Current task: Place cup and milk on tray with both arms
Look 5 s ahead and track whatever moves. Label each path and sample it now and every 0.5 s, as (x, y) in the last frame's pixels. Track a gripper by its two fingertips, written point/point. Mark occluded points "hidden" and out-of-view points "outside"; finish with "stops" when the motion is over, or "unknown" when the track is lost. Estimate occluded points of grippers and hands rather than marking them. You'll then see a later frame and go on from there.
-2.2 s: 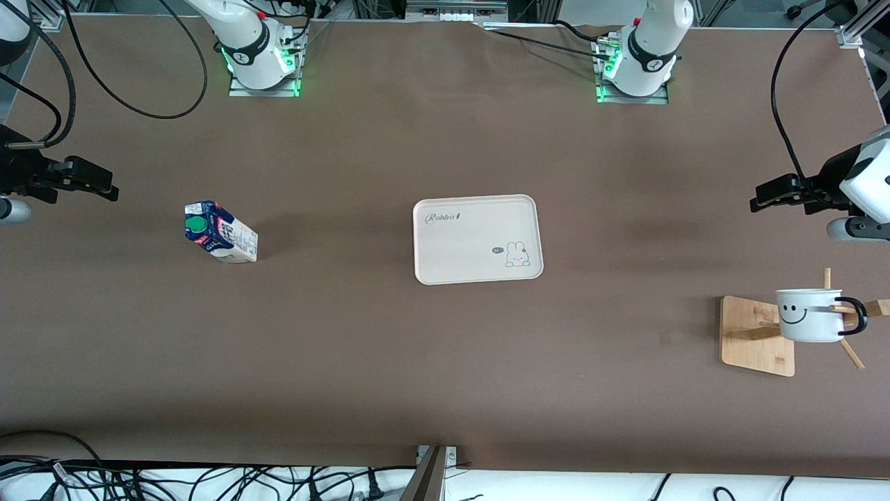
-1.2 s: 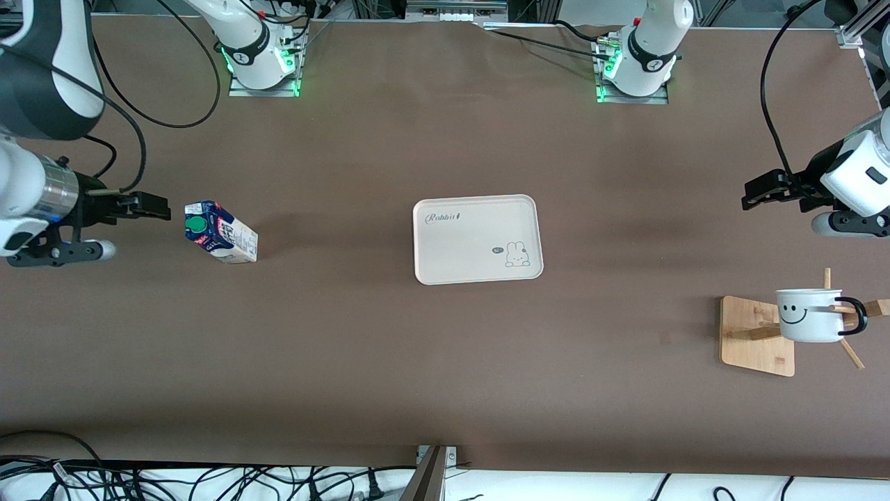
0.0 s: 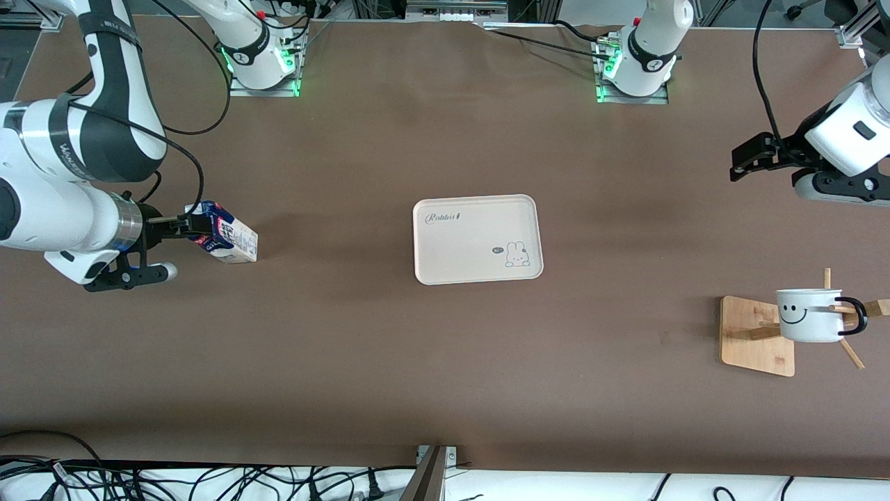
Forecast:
robot's right gripper: (160, 237)/(206, 231) (160, 240)/(205, 235) (166, 238)/(210, 233) (158, 231)/(200, 227) (158, 227)/(200, 224) (167, 226)/(208, 222) (169, 226)/(210, 222) stops

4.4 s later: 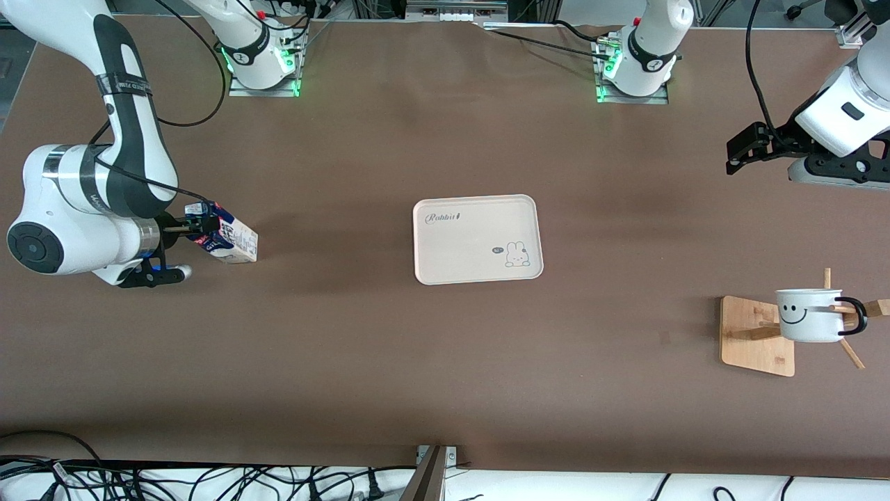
blue and white milk carton: (221, 232) (221, 232) (221, 232) (221, 232) (222, 232) (223, 232) (225, 230) (225, 225) (221, 211) (232, 198) (243, 186)
robot's right gripper: (175, 226)/(215, 222) (175, 226)/(215, 222) (176, 226)/(216, 222) (177, 226)/(216, 222) (186, 224)/(214, 221) (193, 223)/(209, 221) (195, 221)/(211, 220) (195, 217)/(212, 215) (178, 202)/(196, 200) (169, 185)/(188, 184) (205, 167)/(226, 166)

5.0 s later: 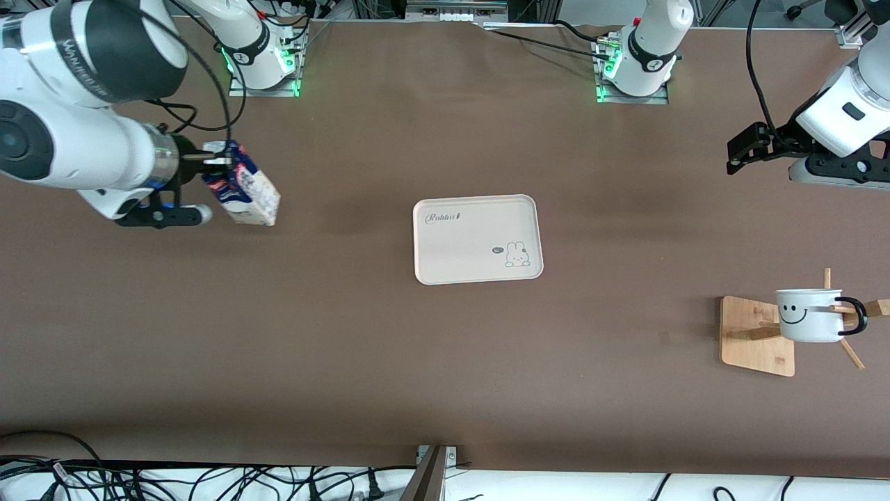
blue and white milk carton: (243, 185) (304, 195) (365, 204) (397, 212) (414, 220) (431, 227) (435, 229) stops
robot's right gripper: (209, 166)/(230, 166) (277, 159)/(297, 162) (351, 170)/(370, 175) (398, 182)/(415, 186) (411, 188)/(429, 190) (416, 197)/(434, 198) (423, 199)/(440, 198) (420, 204)/(437, 201) (423, 204)/(440, 201) (422, 205)/(439, 203) (420, 218)/(453, 215)

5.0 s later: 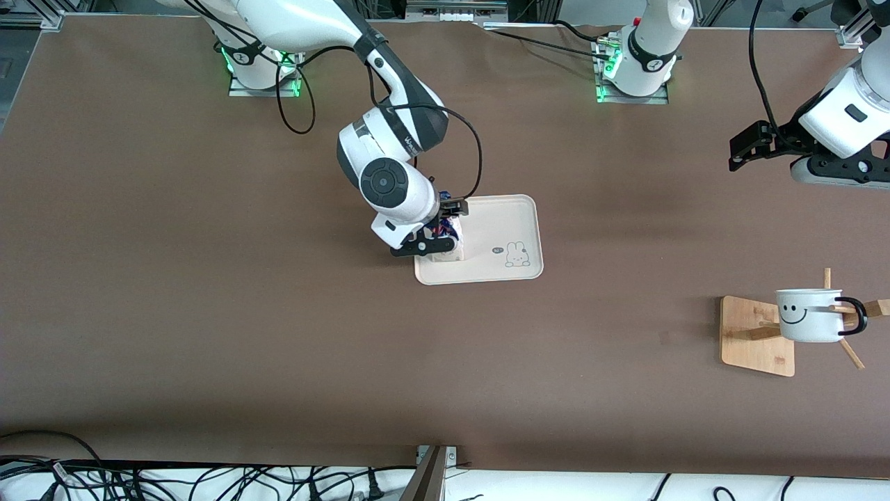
white smiley mug: (814, 315) (814, 315) (814, 315) (814, 315) (814, 315) (814, 315) (813, 313) (809, 305) (793, 295) (715, 278) hidden
robot's left gripper: (733, 166)/(789, 171) (730, 172)/(785, 176) (742, 191)/(796, 194) (762, 239)/(813, 237) (786, 277)/(829, 265) (794, 304)/(816, 283) (791, 319)/(802, 303) (789, 309)/(791, 306) (777, 293)/(779, 290) (709, 283)/(712, 281) (576, 239)/(579, 239)
robot's right gripper: (421, 218)/(452, 214) (418, 218)/(457, 214) (423, 208)/(463, 206) (396, 197)/(439, 197) (383, 170)/(431, 172) (295, 158)/(349, 167) (169, 182)/(229, 186) (73, 214)/(139, 208) (82, 232)/(143, 221) (37, 242)/(96, 232) (35, 238)/(96, 228)

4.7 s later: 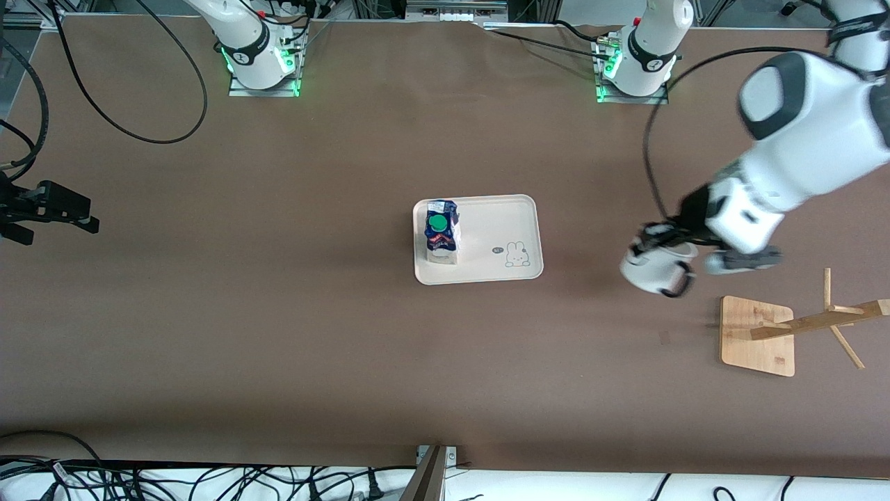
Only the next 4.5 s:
white smiley mug: (658, 269) hidden hidden hidden hidden hidden (513, 224) stops
robot's left gripper: (642, 255)/(645, 254) (532, 233)/(535, 233) (497, 223)/(500, 223) (492, 222)/(495, 221) (485, 229)/(504, 224) (502, 231)/(542, 220) (636, 227)/(683, 221) (720, 210)/(772, 210) (747, 187)/(800, 188) (737, 175)/(792, 177)
robot's right gripper: (33, 238)/(94, 228) (39, 227)/(98, 217) (47, 218)/(105, 208) (52, 205)/(108, 197) (58, 199)/(114, 192) (55, 193)/(111, 188) (40, 191)/(97, 187) (24, 189)/(83, 186) (30, 190)/(89, 187) (32, 189)/(90, 186)

